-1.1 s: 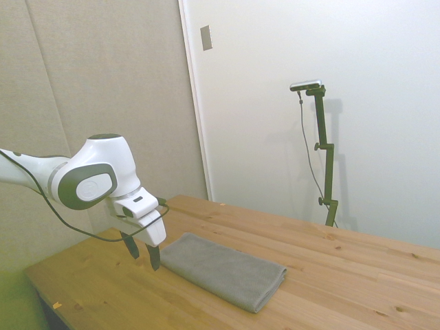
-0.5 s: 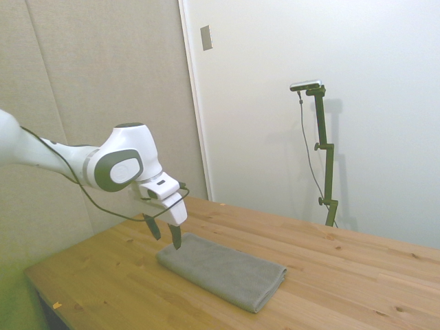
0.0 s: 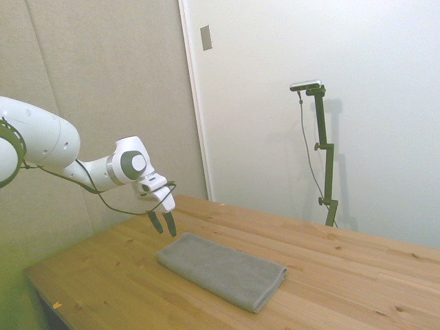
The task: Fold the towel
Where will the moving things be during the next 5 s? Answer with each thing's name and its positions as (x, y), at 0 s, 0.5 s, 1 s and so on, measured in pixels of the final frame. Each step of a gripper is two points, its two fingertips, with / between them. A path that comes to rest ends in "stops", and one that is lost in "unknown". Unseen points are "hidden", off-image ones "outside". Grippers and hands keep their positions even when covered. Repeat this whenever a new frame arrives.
gray towel: (223, 270) (223, 270) (223, 270) (223, 270) (223, 270) (223, 269) (223, 267) (223, 261) (227, 257) (236, 262) (239, 270)
gripper: (175, 234)/(163, 231) (173, 239)/(163, 241) (178, 242)/(168, 245) (188, 244)/(178, 249) (190, 247)/(181, 251) (188, 249)/(182, 251) (185, 243)/(185, 243) (190, 224)/(190, 224) (213, 222)/(213, 222) (235, 236)/(235, 236) (238, 251)/(238, 251)

